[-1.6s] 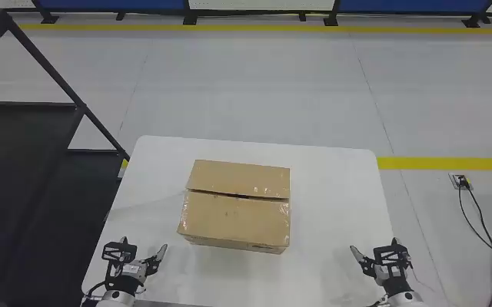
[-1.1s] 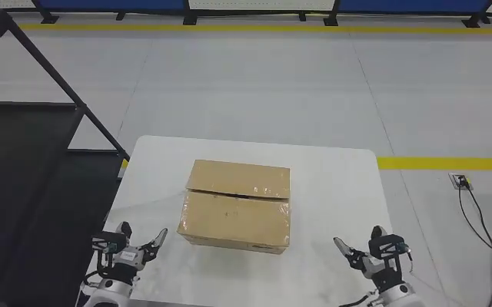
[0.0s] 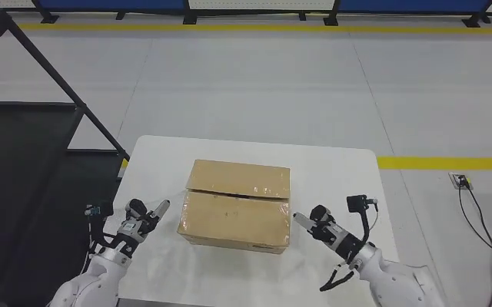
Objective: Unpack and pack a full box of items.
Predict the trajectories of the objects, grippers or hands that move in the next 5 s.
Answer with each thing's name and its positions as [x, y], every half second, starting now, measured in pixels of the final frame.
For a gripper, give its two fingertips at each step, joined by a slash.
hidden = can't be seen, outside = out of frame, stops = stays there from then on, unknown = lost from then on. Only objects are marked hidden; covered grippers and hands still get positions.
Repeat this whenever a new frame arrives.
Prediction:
robot's left gripper: [137, 203]/[169, 202] [138, 206]/[164, 205] [143, 207]/[169, 208] [158, 214]/[185, 225] [162, 232]/[192, 254] [163, 232]/[193, 254] [165, 233]/[195, 255] [168, 235]/[199, 258] [169, 236]/[199, 259] [138, 220]/[165, 227] [145, 215]/[180, 216]
robot's right gripper: [294, 216]/[315, 211] [282, 206]/[292, 207] [297, 213]/[288, 209] [292, 279]/[285, 251] [283, 228]/[282, 229] [286, 201]/[280, 217] [282, 164]/[277, 187] [273, 124]/[280, 148] [268, 132]/[282, 154] [270, 138]/[274, 154] [267, 150]/[271, 167]

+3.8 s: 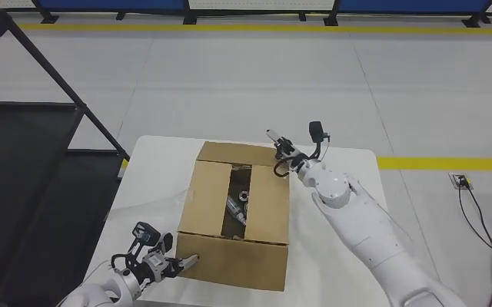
robot's left gripper: [168, 235]/[199, 258] [160, 230]/[189, 250] [137, 216]/[170, 216] [154, 216]/[189, 220] [149, 219]/[183, 221] [152, 223]/[187, 237] [160, 219]/[199, 232] [134, 222]/[167, 220] [128, 231]/[161, 225] [104, 212]/[139, 211] [184, 202]/[217, 218]
robot's right gripper: [268, 130]/[281, 152] [271, 125]/[278, 145] [266, 146]/[270, 161] [242, 162]/[253, 178] [217, 175]/[237, 188] [210, 165]/[221, 184] [186, 170]/[195, 186] [198, 160]/[200, 172] [255, 146]/[243, 158] [272, 152]/[256, 160] [322, 169]/[300, 169]

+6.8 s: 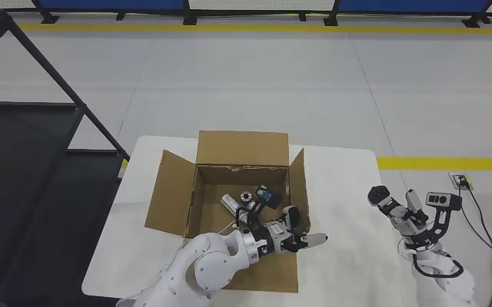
blue spray can: [254, 209] [254, 209] [255, 209] [262, 209] [268, 210] [275, 210] [282, 210] [289, 211] [295, 211] [302, 211] [309, 212]
silver metal coupling: [246, 198] [246, 198] [248, 198] [255, 201] [263, 203] [270, 206] [278, 208] [286, 210] [293, 213] [301, 215] [309, 218]
robot's left gripper: [295, 211]/[328, 239] [306, 221]/[344, 248] [307, 210]/[346, 240] [199, 182]/[225, 206] [98, 199]/[100, 201] [106, 203]/[106, 199] [108, 204]/[102, 194] stops
robot's right gripper: [414, 191]/[372, 188] [428, 199]/[384, 194] [428, 190]/[385, 185] [347, 163]/[343, 160] [253, 183]/[281, 172] [239, 202]/[272, 180] [238, 219]/[271, 193] [245, 213]/[258, 202] [264, 178]/[276, 173] [362, 191]/[376, 194] [361, 209]/[372, 211]

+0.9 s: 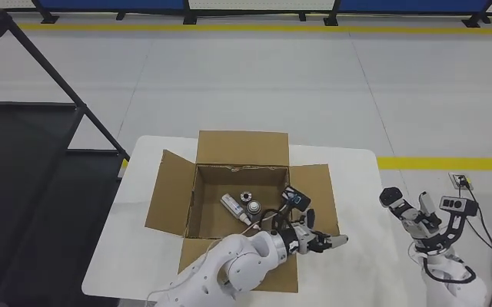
blue spray can: [254, 209] [260, 209] [267, 209] [274, 210] [281, 210] [287, 210] [294, 211] [301, 211] [307, 211] [314, 212] [321, 212]
silver metal coupling: [246, 198] [254, 200] [261, 203] [269, 205] [277, 208] [284, 210] [292, 212] [299, 215] [307, 217] [315, 219] [322, 222]
robot's left gripper: [310, 213]/[350, 241] [230, 186]/[261, 215] [110, 196]/[113, 200] [100, 199]/[101, 201] [108, 204]/[102, 194] stops
robot's right gripper: [428, 194]/[384, 190] [377, 165]/[359, 163] [255, 182]/[283, 172] [245, 192]/[275, 176] [239, 217]/[273, 192] [242, 216]/[263, 199] [251, 185]/[262, 179] [362, 181]/[376, 184] [362, 208]/[374, 211] [347, 207]/[385, 215] [303, 188]/[355, 179]

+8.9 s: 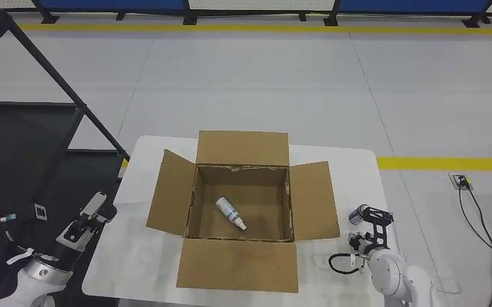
white plastic bottle: [231, 213] [231, 213] [231, 213] [231, 213] [231, 213] [229, 210] [225, 198] [253, 191] [357, 191] [384, 228] [374, 225]
robot's left gripper: [108, 204]/[102, 194] [108, 204]/[102, 194] [108, 204]/[102, 194] [97, 204]/[88, 191] [99, 202]/[92, 188] [99, 202]/[91, 188] [106, 200]/[101, 186] [114, 197]/[112, 184] [127, 196]/[129, 185] [135, 197]/[140, 187] [131, 198]/[135, 188]
robot's right gripper: [348, 234]/[366, 239] [356, 202]/[402, 220] [237, 196]/[282, 172] [213, 215]/[246, 189] [215, 221]/[245, 199] [226, 210]/[232, 205] [217, 198]/[224, 193] [235, 197]/[243, 192] [364, 195]/[373, 198] [376, 227]/[383, 230] [371, 225]/[378, 228]

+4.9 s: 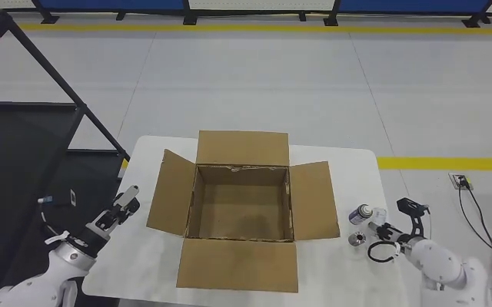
robot's left gripper: [132, 198]/[136, 188] [131, 198]/[135, 188] [129, 198]/[132, 187] [117, 200]/[116, 193] [108, 228]/[138, 245] [130, 231]/[165, 257] [156, 221]/[190, 247] [155, 215]/[191, 238] [135, 220]/[171, 243] [114, 221]/[152, 243] [112, 224]/[143, 245]
robot's right gripper: [372, 225]/[379, 228] [364, 221]/[390, 233] [370, 199]/[399, 213] [344, 191]/[373, 194] [350, 184]/[371, 188] [350, 184]/[370, 188] [350, 184]/[370, 188] [350, 184]/[370, 188] [371, 202]/[400, 213] [377, 205]/[405, 219] [362, 225]/[411, 228]

